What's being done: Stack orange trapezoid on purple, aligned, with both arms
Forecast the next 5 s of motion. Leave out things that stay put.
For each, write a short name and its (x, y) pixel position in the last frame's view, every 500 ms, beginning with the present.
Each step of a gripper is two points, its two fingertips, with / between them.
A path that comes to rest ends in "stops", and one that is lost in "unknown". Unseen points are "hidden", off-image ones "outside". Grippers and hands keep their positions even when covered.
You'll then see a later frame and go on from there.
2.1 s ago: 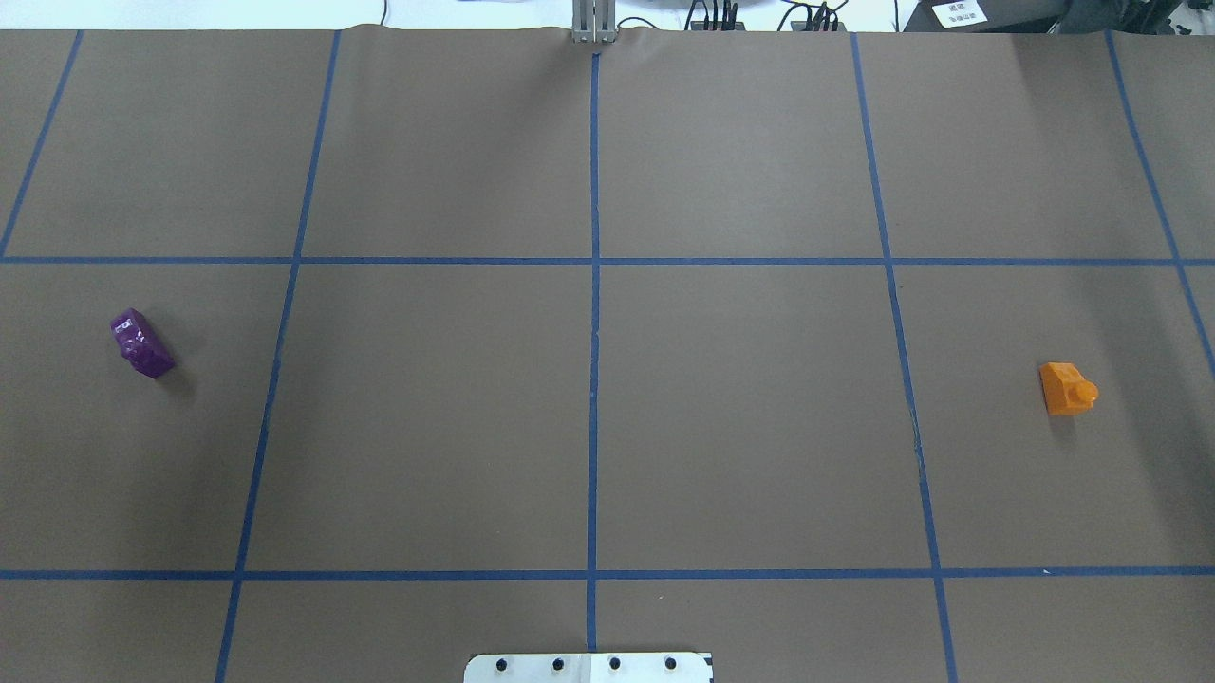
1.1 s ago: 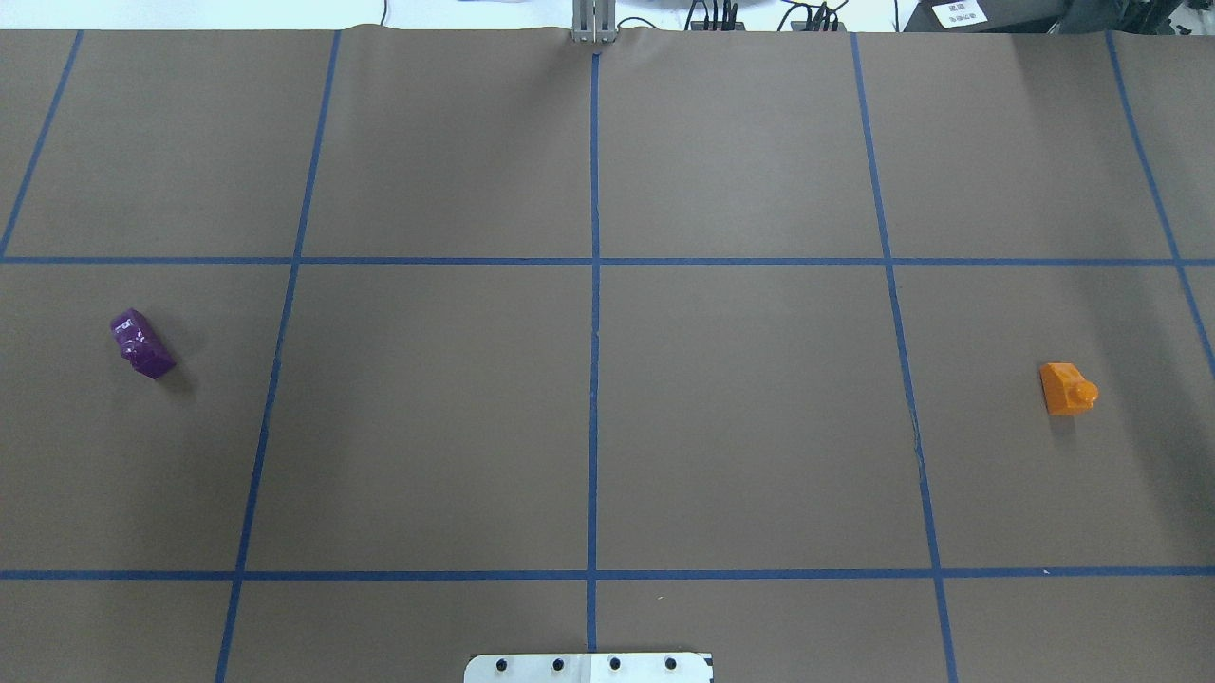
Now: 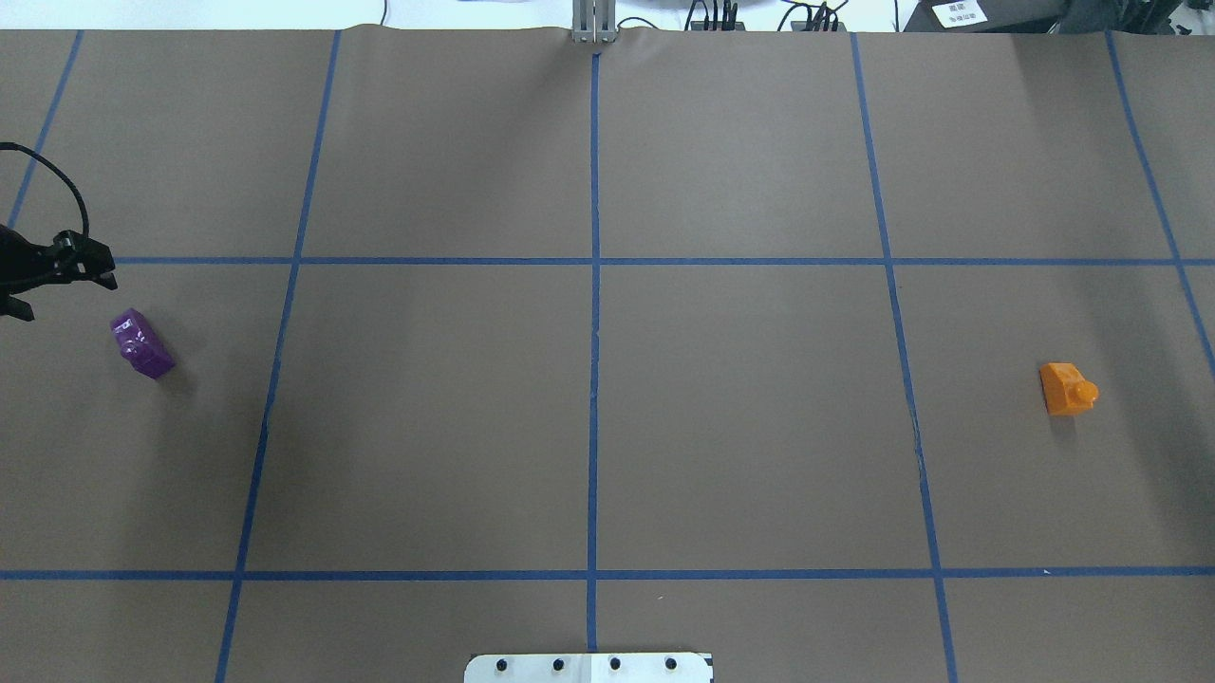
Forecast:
purple trapezoid block: (142, 343) (142, 343) (142, 343) (142, 343) (227, 324) (319, 305) (501, 291) (575, 284) (596, 294) stops
robot's left gripper: (32, 311)/(110, 283) (75, 347)/(150, 321) (91, 365)/(164, 341) (126, 366)/(169, 352) (176, 341)/(202, 333) (306, 326)/(332, 325) (481, 304)/(507, 312) (564, 294)/(587, 304) (581, 306)/(604, 315) (575, 313)/(602, 323) (553, 275)/(620, 292)

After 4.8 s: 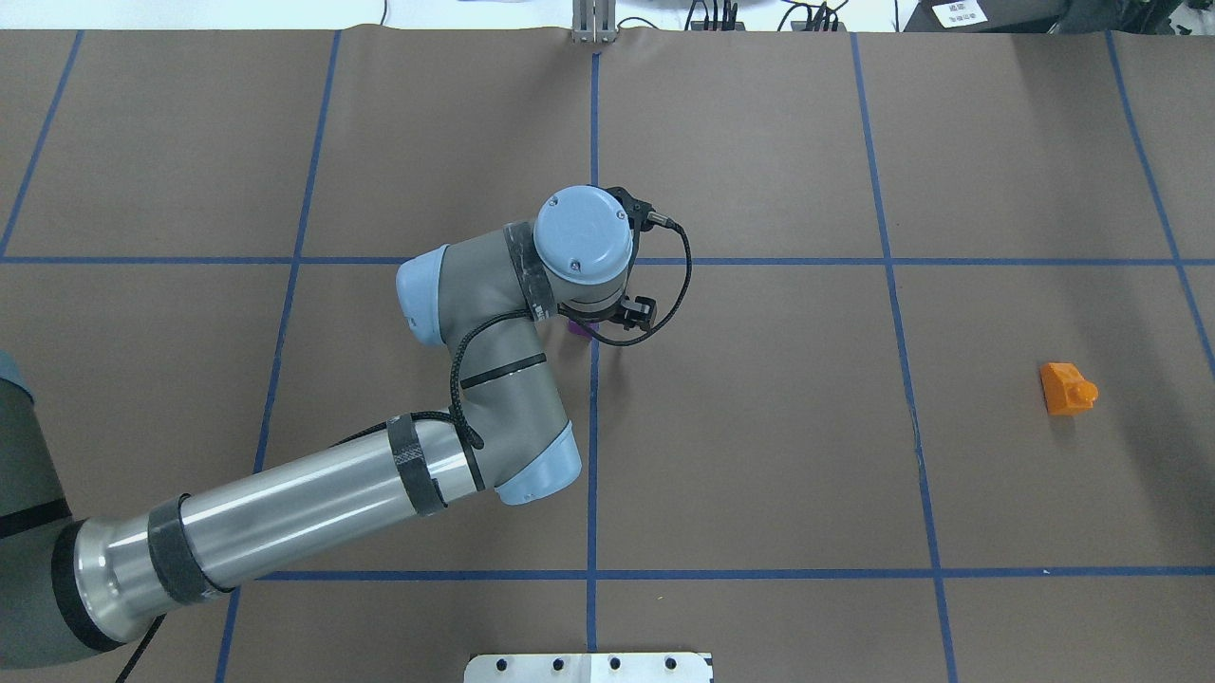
orange trapezoid block: (1067, 389) (1067, 389) (1067, 389) (1067, 389) (1067, 389) (1063, 386) (985, 334) (907, 281) (749, 270) (628, 274) (586, 284)
robot's left gripper: (563, 299)/(622, 319) (517, 218)/(591, 231) (432, 164)/(515, 184) (395, 163)/(479, 186) (390, 166)/(473, 189) (385, 169)/(468, 192) (375, 175)/(458, 197) (282, 170)/(363, 199) (92, 138)/(171, 176) (11, 130)/(88, 173) (2, 134)/(79, 177)
robot's right gripper: outside (1208, 223)/outside (1111, 306)/(1186, 311) (1062, 368)/(1133, 370) (1042, 391)/(1110, 390) (1040, 393)/(1077, 393) (1017, 368)/(1043, 370) (895, 279)/(923, 282) (723, 261)/(751, 268) (605, 273)/(631, 283) (576, 281)/(601, 292)

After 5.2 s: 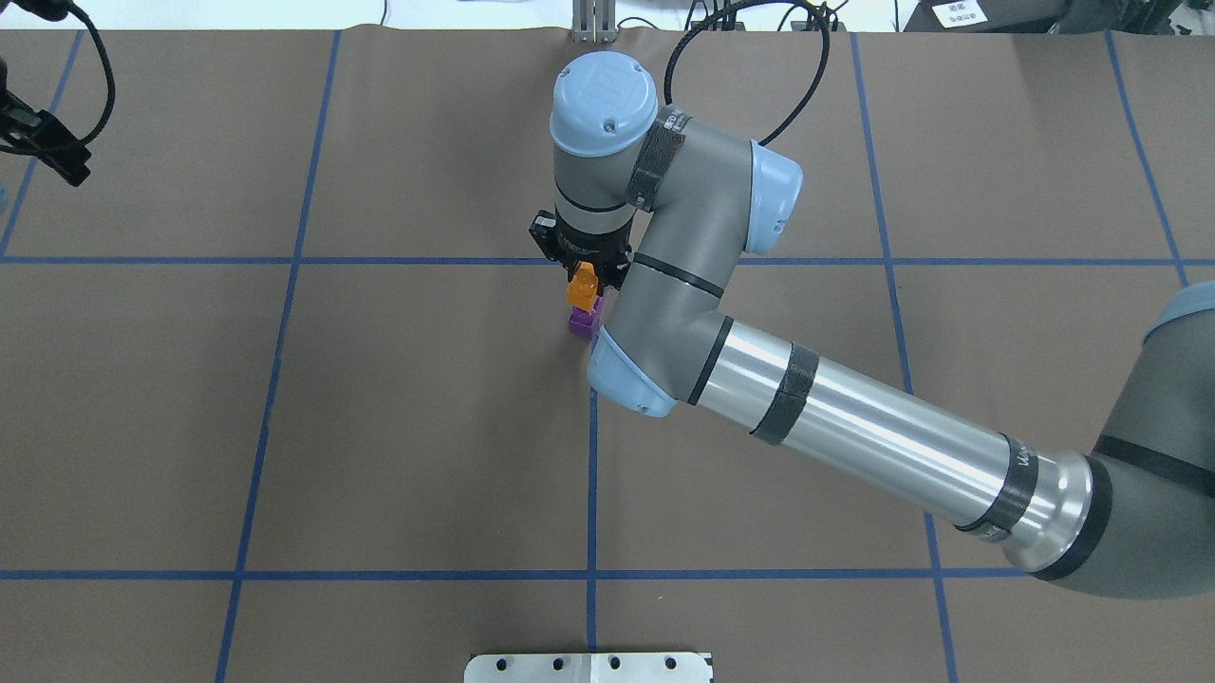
robot's left gripper: (1, 135)/(78, 177) (1, 135)/(78, 178) (1, 137)/(78, 179) outside/(76, 182) outside/(76, 182) outside/(77, 183) outside/(70, 180) outside outside outside outside
robot's right gripper: (575, 281)/(600, 292) (578, 281)/(602, 291) (575, 291)/(599, 301) (575, 293)/(599, 303) (573, 296)/(597, 306) (570, 292)/(602, 304) (565, 249)/(633, 274) (759, 228)/(837, 241) (1074, 212)/(1152, 207) outside outside

